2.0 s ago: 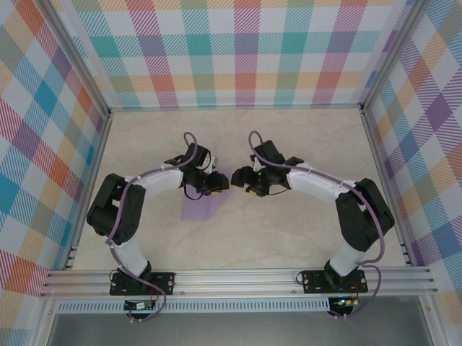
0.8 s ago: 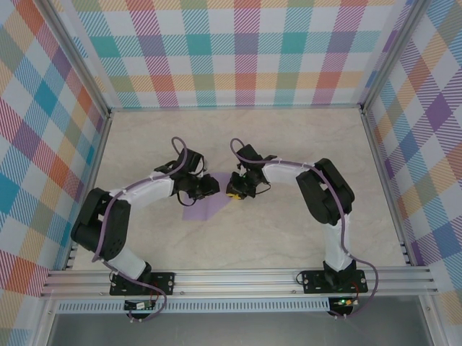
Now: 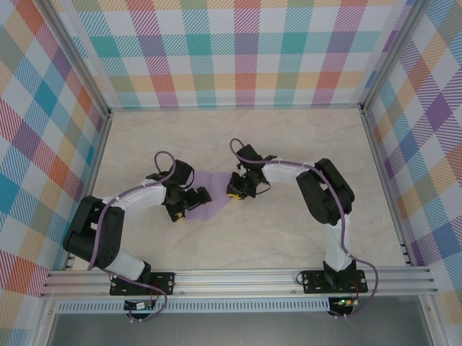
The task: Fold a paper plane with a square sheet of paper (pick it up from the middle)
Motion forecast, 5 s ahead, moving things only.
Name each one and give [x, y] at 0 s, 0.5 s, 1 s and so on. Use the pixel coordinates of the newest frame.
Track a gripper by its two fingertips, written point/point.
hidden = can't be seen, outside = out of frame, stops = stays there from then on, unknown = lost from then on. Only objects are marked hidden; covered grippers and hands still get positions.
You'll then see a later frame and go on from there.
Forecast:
purple sheet of paper: [208, 194] [216, 192] [221, 196] [222, 197] [223, 197] [230, 206] stops
robot's left gripper: [185, 215]/[206, 203] [204, 205]/[223, 194] [221, 191]/[236, 181] [195, 185]/[213, 173] [180, 197]/[200, 183] [190, 196]/[206, 184] [224, 202]/[229, 198] [224, 212]/[226, 211] stops
robot's right gripper: [228, 195]/[231, 196] [228, 195]/[231, 196] [246, 190]/[250, 192] [223, 186]/[224, 186] [214, 204]/[214, 204] [227, 216]/[228, 216] [240, 206]/[251, 209] [245, 212]/[254, 215] [244, 215]/[253, 218] [244, 223]/[250, 226] [244, 225]/[252, 227]

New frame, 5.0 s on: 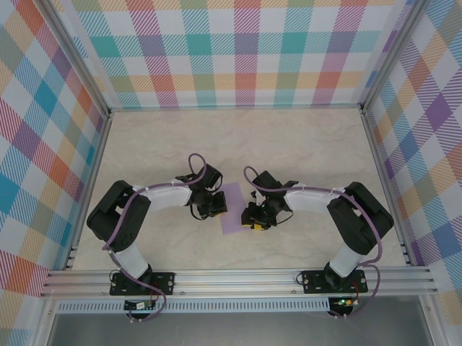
robot's right gripper: [244, 225]/[252, 227] [241, 224]/[248, 227] [236, 218]/[245, 220] [234, 214]/[243, 217] [241, 222]/[246, 225] [242, 221]/[242, 221] [230, 214]/[230, 214] stops

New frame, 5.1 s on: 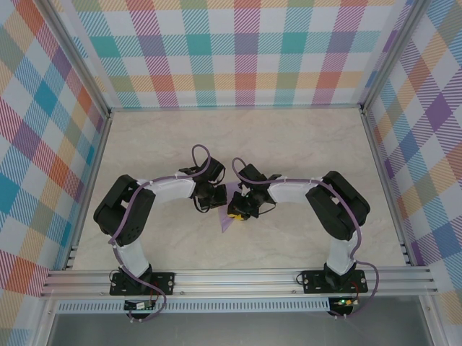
robot's left gripper: [222, 204]/[222, 204] [222, 204]/[222, 204] [222, 204]/[222, 204] [223, 204]/[223, 204] [216, 202]/[219, 201] [202, 194]/[207, 192] [216, 201]/[221, 198] [220, 210]/[225, 208] stops
robot's right gripper: [229, 215]/[232, 217] [229, 216]/[230, 216] [229, 216]/[230, 216] [229, 216]/[229, 216] [225, 214]/[230, 216] [220, 212]/[230, 216] [226, 215]/[229, 216] stops

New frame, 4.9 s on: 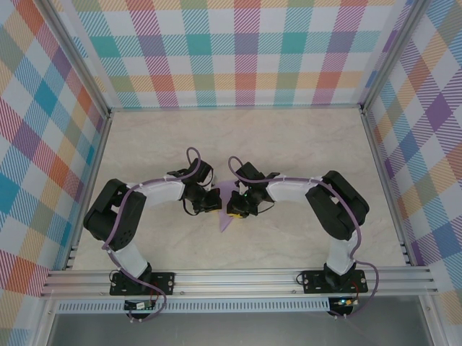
robot's right gripper: [228, 214]/[231, 215] [229, 215]/[231, 215] [229, 215]/[232, 216] [230, 216]/[232, 216] [230, 216]/[232, 216] [228, 213]/[229, 213] [230, 213]/[231, 214] [233, 210]/[234, 210] [248, 196]/[249, 196] [234, 201]/[235, 202] [236, 207]/[236, 207]

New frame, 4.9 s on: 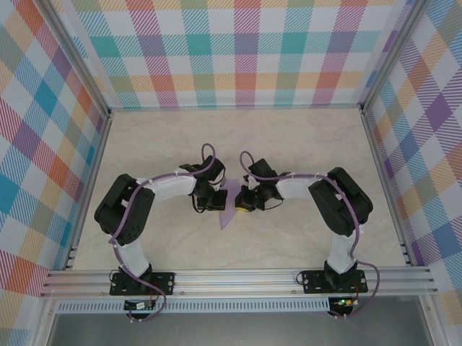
robot's left gripper: [222, 209]/[222, 209] [225, 207]/[227, 207] [231, 217]/[234, 217] [226, 222]/[228, 221] [224, 222]/[226, 222] [225, 222]/[225, 222] [225, 222]/[225, 222] [228, 220]/[228, 220] [227, 222]/[227, 222] [223, 227]/[223, 227] [222, 225]/[222, 225]
robot's right gripper: [235, 207]/[236, 207] [236, 207]/[236, 208] [236, 207]/[236, 208] [236, 207]/[236, 208] [236, 207]/[236, 208] [236, 206]/[236, 206] [230, 215]/[230, 215] stops

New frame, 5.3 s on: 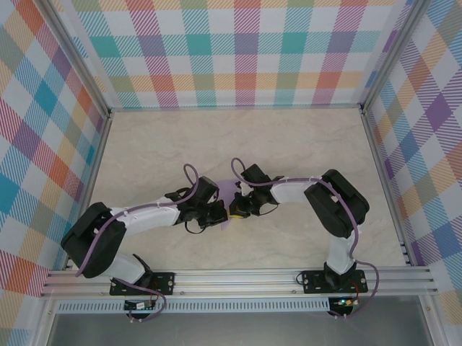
robot's left gripper: [226, 219]/[226, 219] [221, 227]/[221, 227] [220, 212]/[227, 210] [223, 207]/[228, 206] [221, 206]/[222, 206] [221, 206]/[221, 206] [220, 209]/[220, 208] [214, 206]/[220, 205] [225, 216]/[227, 215] [226, 222]/[227, 222] [224, 222]/[225, 222]
robot's right gripper: [230, 215]/[230, 215] [230, 211]/[230, 211] [232, 200]/[233, 200] [233, 200]/[235, 201] [232, 207]/[233, 207] stops

